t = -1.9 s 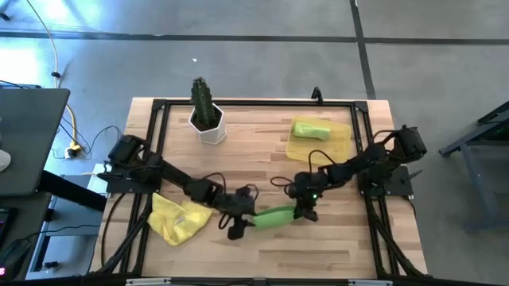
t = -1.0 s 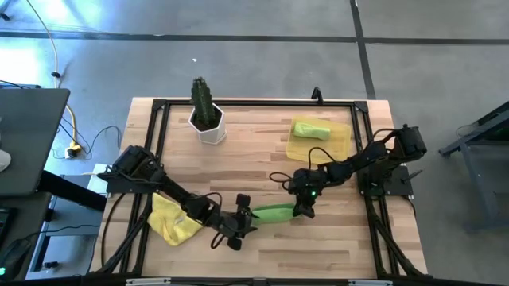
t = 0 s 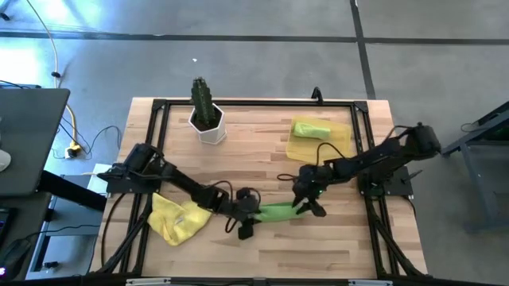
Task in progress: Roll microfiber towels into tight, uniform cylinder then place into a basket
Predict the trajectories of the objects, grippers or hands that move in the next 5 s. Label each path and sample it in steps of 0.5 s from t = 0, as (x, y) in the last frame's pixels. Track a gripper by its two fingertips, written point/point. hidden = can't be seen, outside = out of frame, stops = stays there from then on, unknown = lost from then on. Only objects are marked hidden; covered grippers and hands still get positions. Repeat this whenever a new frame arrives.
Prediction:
robot's left gripper: (256, 216)/(257, 225) (258, 215)/(260, 222) (259, 214)/(261, 221) (259, 214)/(261, 221) (259, 214)/(261, 221) (261, 216)/(263, 223) (261, 218)/(262, 225) (264, 216)/(261, 226) (264, 214)/(263, 224) (262, 212)/(262, 220) (259, 213)/(260, 214)
robot's right gripper: (296, 214)/(293, 208) (298, 216)/(295, 210) (299, 216)/(296, 210) (298, 218)/(295, 211) (296, 210)/(293, 200) (298, 210)/(295, 201) (298, 211)/(298, 210) (299, 217)/(299, 217) (298, 214)/(298, 214) (297, 214)/(297, 213) (299, 215)/(296, 209)

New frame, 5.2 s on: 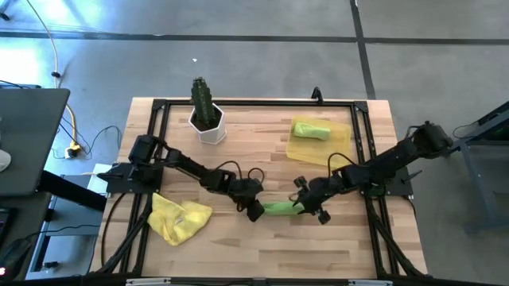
large green microfiber towel: (281, 209) (281, 206) (281, 203) (281, 200) (280, 196) (280, 192) (279, 186) (283, 172) (302, 143) (307, 146) (308, 147)
robot's left gripper: (259, 213)/(260, 214) (261, 208)/(262, 208) (261, 207)/(262, 208) (261, 208)/(262, 208) (262, 209)/(263, 210) (266, 207)/(267, 208) (264, 200)/(265, 201) (257, 171)/(260, 177) (257, 166)/(261, 174) stops
robot's right gripper: (297, 214)/(293, 207) (285, 211)/(282, 204) (284, 207)/(282, 201) (283, 207)/(279, 196) (282, 200)/(280, 193) (283, 201)/(283, 201) (284, 180)/(284, 180) (293, 171)/(293, 171) (309, 144)/(309, 144) (315, 146)/(315, 146) (313, 147)/(314, 143)

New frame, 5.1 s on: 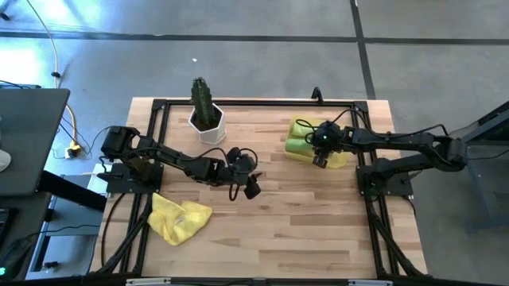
yellow microfiber towel: (178, 218) (178, 218) (178, 218) (185, 216) (220, 203) (236, 198) (247, 196) (264, 195) (272, 195) stops
robot's left gripper: (258, 166)/(262, 173) (258, 166)/(261, 173) (207, 211)/(210, 218) (183, 217)/(187, 224) (219, 203)/(222, 210) (268, 188)/(270, 196) (237, 191)/(238, 199) (255, 195)/(257, 202) (261, 191)/(262, 199) (256, 192)/(258, 200) (256, 192)/(257, 200)
robot's right gripper: (312, 149)/(315, 142) (313, 146)/(317, 136) (297, 182)/(293, 171) (293, 188)/(289, 175) (292, 189)/(289, 177) (291, 189)/(287, 176) (284, 189)/(281, 177) (275, 190)/(274, 179) (277, 194)/(275, 183) (274, 199)/(272, 190) (275, 198)/(274, 193)

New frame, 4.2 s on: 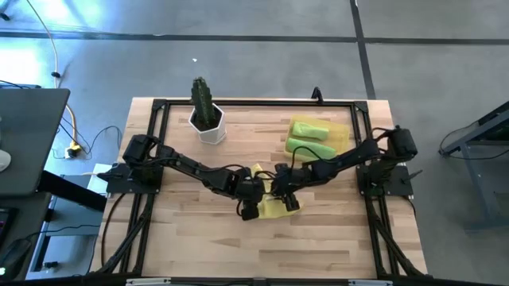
yellow microfiber towel: (272, 195) (272, 195) (273, 195) (273, 196) (279, 194) (283, 195) (286, 191) (289, 185) (290, 183) (290, 184) (273, 186)
robot's left gripper: (257, 192)/(258, 200) (256, 192)/(257, 200) (256, 192)/(258, 199) (256, 192)/(258, 200) (262, 189)/(264, 197) (286, 183)/(287, 192) (283, 199)/(282, 208) (282, 199)/(281, 208) (278, 194)/(278, 202) (276, 203)/(276, 204) (250, 183)/(250, 183)
robot's right gripper: (274, 199)/(271, 188) (274, 196)/(273, 192) (275, 199)/(274, 192) (275, 200)/(274, 195) (281, 191)/(281, 191) (291, 187)/(291, 187) (301, 167)/(301, 167) (299, 158)/(299, 158) (297, 155)/(297, 155) (298, 154)/(298, 154) (294, 167)/(294, 167)

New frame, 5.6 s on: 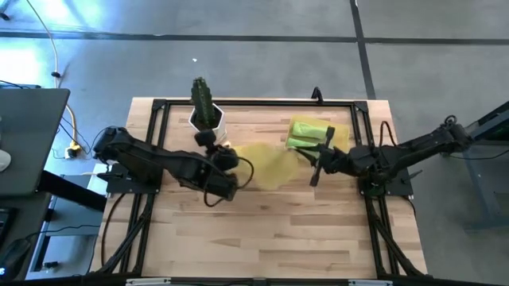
yellow microfiber towel: (263, 165) (262, 148) (262, 135) (263, 141) (262, 169) (263, 185) (264, 187) (264, 184) stops
robot's left gripper: (231, 145)/(231, 145) (227, 131)/(227, 131) (223, 114)/(223, 114) (224, 127)/(224, 127) (234, 182)/(234, 182) (232, 213)/(232, 213) (239, 190)/(239, 190) (238, 176)/(238, 176) (238, 166)/(238, 166) stops
robot's right gripper: (295, 147)/(295, 147) (298, 136)/(298, 136) (303, 117)/(303, 117) (293, 131)/(293, 131) (295, 183)/(295, 183) (297, 210)/(297, 210) (292, 190)/(292, 190) (294, 175)/(294, 175) (294, 168)/(294, 168) (293, 170)/(294, 166) (292, 175)/(295, 168)

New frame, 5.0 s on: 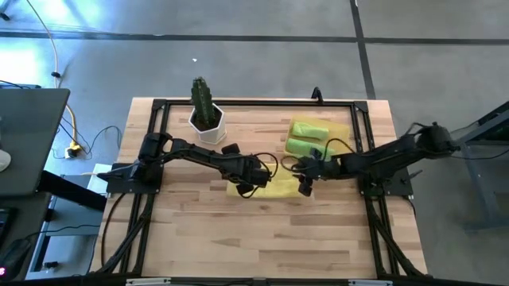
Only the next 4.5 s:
yellow microfiber towel: (265, 181) (265, 181) (265, 181) (264, 181) (264, 181) (264, 181) (262, 179) (265, 172) stops
small green towel roll: (310, 131) (310, 130) (310, 131) (311, 137) (311, 144) stops
robot's left gripper: (239, 165)/(239, 165) (237, 166)/(238, 166) (228, 161)/(231, 166) (241, 181)/(243, 186) (240, 184)/(242, 188) (238, 186)/(239, 190) (237, 183)/(237, 186) (243, 160)/(241, 164) (262, 167)/(261, 171) (272, 197)/(272, 201)
robot's right gripper: (292, 175)/(295, 168) (290, 175)/(292, 169) (290, 176)/(293, 169) (293, 178)/(295, 171) (293, 177)/(295, 171) (294, 174)/(296, 167) (291, 188)/(291, 180) (292, 193)/(292, 186) (293, 183)/(293, 176) (294, 189)/(294, 181)

